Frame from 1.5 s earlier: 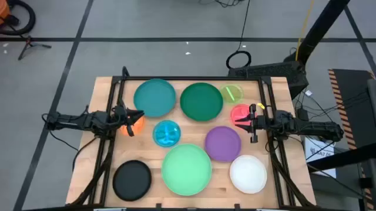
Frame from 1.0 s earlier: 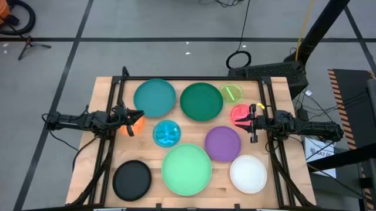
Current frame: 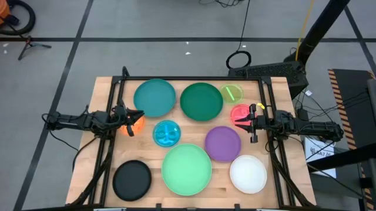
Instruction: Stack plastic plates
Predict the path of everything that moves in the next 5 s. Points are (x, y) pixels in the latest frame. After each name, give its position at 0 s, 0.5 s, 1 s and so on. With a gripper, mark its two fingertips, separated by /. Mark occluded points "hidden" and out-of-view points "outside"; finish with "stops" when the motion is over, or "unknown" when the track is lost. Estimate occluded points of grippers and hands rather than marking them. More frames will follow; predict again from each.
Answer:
robot's left gripper: (144, 112)/(145, 114) (144, 112)/(145, 114) (144, 112)/(145, 114) (138, 104)/(139, 105) (136, 101)/(136, 103) (153, 106)/(154, 107) (173, 112)/(174, 114) (187, 114)/(188, 116) (193, 109)/(194, 111) (195, 112)/(196, 114) (196, 113)/(196, 120)
robot's right gripper: (235, 126)/(234, 123) (235, 126)/(234, 123) (235, 126)/(234, 123) (237, 114)/(237, 112) (238, 105)/(238, 104) (233, 105)/(234, 104) (233, 105)/(234, 104) (234, 105)/(234, 104) (233, 106)/(234, 105) stops

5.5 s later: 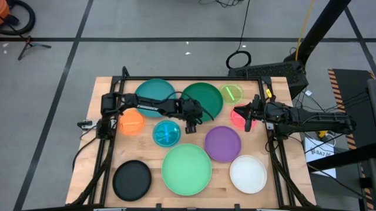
dark green plate: (201, 101) (201, 101) (201, 101) (197, 100) (200, 101) (202, 96) (189, 92) (176, 93) (167, 94) (159, 95) (150, 96)
robot's left gripper: (196, 115)/(197, 121) (197, 116)/(197, 123) (196, 117)/(197, 122) (197, 119)/(197, 120) (199, 119)/(199, 119) (203, 116)/(203, 116) (191, 113)/(191, 113) (181, 113)/(181, 113) (165, 113)/(165, 113) (160, 109)/(160, 109) (159, 108)/(160, 109)

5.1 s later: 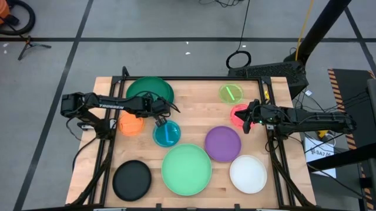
robot's left gripper: (159, 108)/(160, 109) (162, 108)/(162, 109) (162, 109)/(163, 110) (160, 105)/(163, 109) (179, 110)/(180, 115) (188, 105)/(188, 110) (185, 133)/(185, 139) (185, 140)/(185, 146) (182, 142)/(184, 150) (170, 143)/(172, 153) (167, 147)/(170, 156)
robot's right gripper: (234, 114)/(235, 113) (234, 114)/(235, 113) (234, 114)/(235, 113) (234, 114)/(235, 113) (234, 118)/(235, 118) (230, 116)/(230, 115) (228, 118)/(228, 116) (230, 122)/(230, 121) stops

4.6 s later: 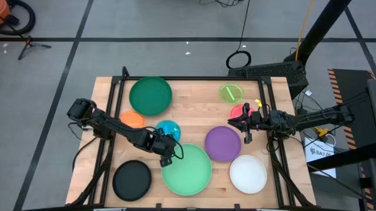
light green plate: (186, 169) (186, 169) (186, 169) (186, 169) (186, 170) (186, 170) (182, 173) (181, 170) (180, 153) (175, 127) (170, 110)
robot's left gripper: (170, 144)/(172, 153) (167, 147)/(170, 156) (167, 148)/(170, 158) (166, 149)/(169, 158) (166, 151)/(170, 160) (167, 154)/(169, 157) (169, 154)/(169, 155) (170, 149)/(171, 150) (170, 130)/(171, 130) (164, 105)/(165, 105) (155, 92)/(156, 92)

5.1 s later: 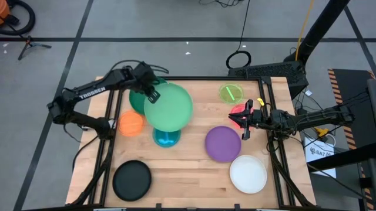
light green plate: (168, 107) (154, 94) (146, 86) (146, 86) (146, 87) (148, 91) (150, 95) stops
robot's left gripper: (154, 90)/(154, 91) (134, 74)/(134, 75) (128, 73)/(129, 74) (128, 73)/(129, 74) (128, 74)/(128, 74) (128, 76)/(130, 77) (128, 76)/(133, 79) (150, 90)/(154, 95) (171, 126)/(170, 134) (172, 135)/(171, 143) (168, 130)/(167, 138)
robot's right gripper: (229, 116)/(229, 115) (229, 116)/(229, 115) (229, 116)/(229, 115) (229, 116)/(229, 115) (229, 116)/(229, 115) (229, 116)/(229, 115) (229, 116)/(229, 115) (229, 114)/(229, 113) (217, 116)/(218, 115) (220, 125)/(221, 124) (219, 133)/(220, 132)

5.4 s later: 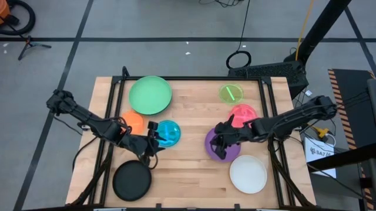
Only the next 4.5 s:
purple plate: (223, 144) (223, 144) (223, 144) (223, 144) (223, 143) (222, 142) (213, 137) (196, 119) (176, 99) (163, 92)
robot's left gripper: (167, 140)/(165, 148) (166, 128)/(165, 136) (164, 118)/(164, 125) (165, 118)/(164, 126) (164, 118)/(164, 126) (162, 125)/(162, 133) (162, 126)/(162, 134) (153, 110)/(154, 119) (144, 107)/(145, 115) (144, 105)/(145, 114)
robot's right gripper: (209, 143)/(209, 143) (208, 147)/(208, 147) (216, 155)/(216, 155) (218, 160)/(218, 159) (216, 164)/(217, 158) (216, 159)/(217, 156) (211, 158)/(211, 158) (199, 136)/(199, 136) (178, 113)/(178, 113) (170, 106)/(170, 106)

